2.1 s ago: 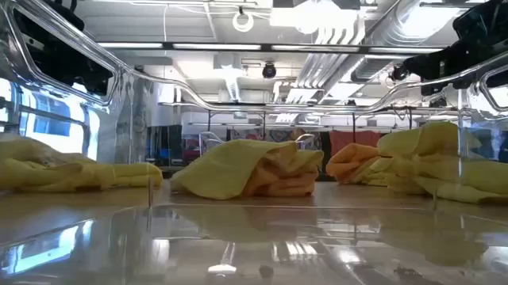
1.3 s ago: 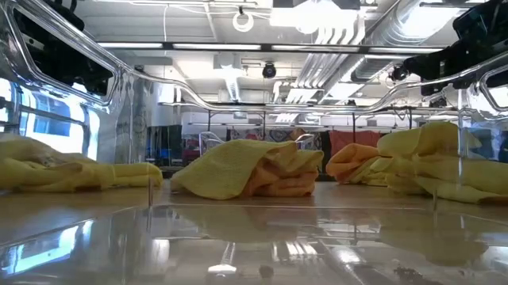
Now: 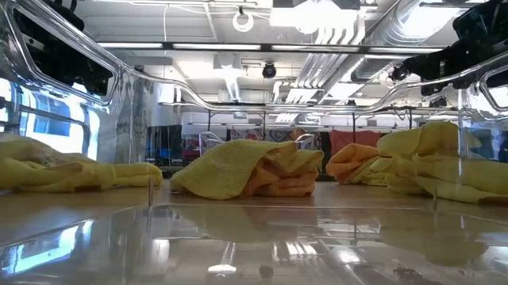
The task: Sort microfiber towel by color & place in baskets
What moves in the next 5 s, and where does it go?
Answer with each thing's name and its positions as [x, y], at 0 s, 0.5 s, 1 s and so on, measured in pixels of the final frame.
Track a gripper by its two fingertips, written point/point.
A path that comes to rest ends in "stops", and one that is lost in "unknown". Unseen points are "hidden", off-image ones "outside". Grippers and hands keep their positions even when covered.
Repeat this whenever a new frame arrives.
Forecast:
yellow microfiber towel: [441, 156] [441, 156] [441, 156] [441, 156] [441, 156] [441, 156] [441, 156] [441, 161] [413, 114] [337, 58] [280, 42]
right gripper: [403, 63]/[408, 66] [402, 62]/[407, 66] [397, 31]/[401, 35] [378, 25]/[422, 25] [383, 48]/[436, 47] [410, 93]/[443, 94] [436, 139]/[450, 141] [443, 158]/[453, 158] [424, 64]/[433, 65] outside outside

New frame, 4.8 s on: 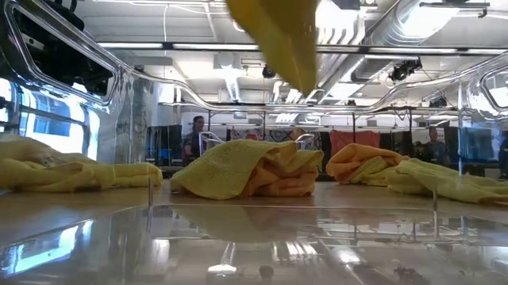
yellow microfiber towel: [278, 24] [285, 79] [293, 134] [298, 174] [301, 163] stops
yellow microfiber towel: [63, 168] [63, 168] [63, 168] [63, 168] [63, 168] [63, 168] [63, 168] [63, 168] [63, 169] [75, 157] [102, 126]
left gripper: [111, 75]/[105, 79] [111, 75]/[105, 79] [111, 75]/[105, 79] [111, 75]/[105, 79] [111, 75]/[105, 79] [116, 74]/[106, 79] [130, 65]/[104, 79] [110, 98]/[86, 108] [81, 142]/[64, 144] [63, 168]/[51, 166] outside
right gripper: outside outside outside [332, 83]/[344, 85] [373, 48]/[393, 51] outside [448, 41]/[457, 43] [450, 59]/[459, 62] [452, 82]/[461, 85] [455, 96]/[463, 102] [456, 99]/[465, 106]

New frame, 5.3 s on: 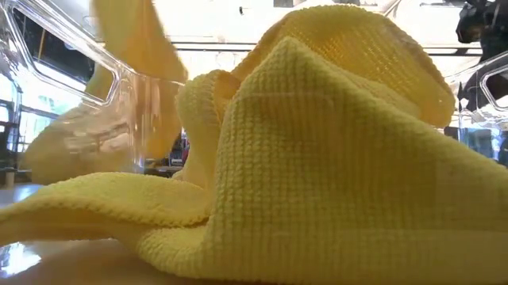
yellow microfiber towel: [300, 164] [300, 164] [300, 165] [300, 171] [300, 179] stops
yellow microfiber towel: [119, 107] [198, 63] [232, 32] [267, 47] [319, 69] [324, 72] [329, 75] stops

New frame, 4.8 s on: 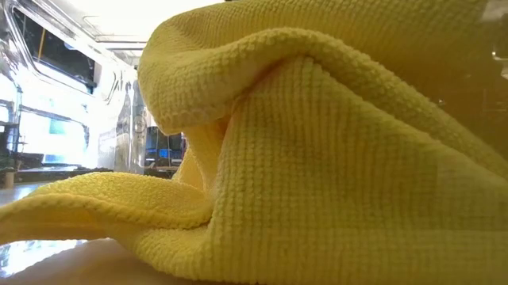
yellow microfiber towel: [300, 182] [300, 182] [300, 182] [300, 182] [300, 182] [300, 183] [300, 188] [304, 196] [311, 201] [318, 200] [327, 200]
yellow microfiber towel: [329, 75] [329, 75] [329, 75] [329, 75] [329, 75] [328, 80] [324, 95] [323, 111] [326, 123] [330, 123] [336, 123]
yellow microfiber towel: hidden hidden hidden hidden hidden [238, 12] [202, 38] [185, 77] [194, 105] [194, 93] [196, 85]
left gripper: outside [179, 41]/[163, 36] [121, 48]/[110, 48] [87, 33]/[75, 55] [91, 59]/[73, 67] [93, 65]/[75, 70] outside outside outside outside outside
right gripper: outside outside outside outside outside outside outside outside [182, 135]/[202, 137] [189, 117]/[211, 119] [191, 100]/[219, 101]

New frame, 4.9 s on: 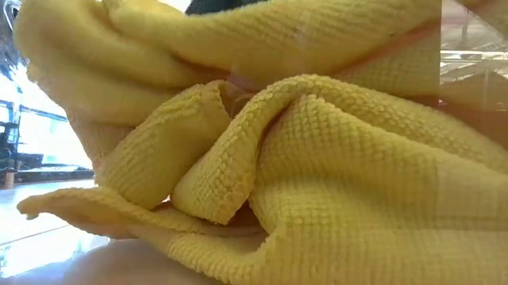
yellow microfiber towel: [324, 199] [341, 201] stops
yellow microfiber towel: [333, 123] [345, 125] stops
yellow microfiber towel: [194, 83] [202, 91] [194, 79] stops
right gripper: [194, 103]/[218, 105] [179, 87]/[222, 89] outside outside outside outside outside outside outside outside outside

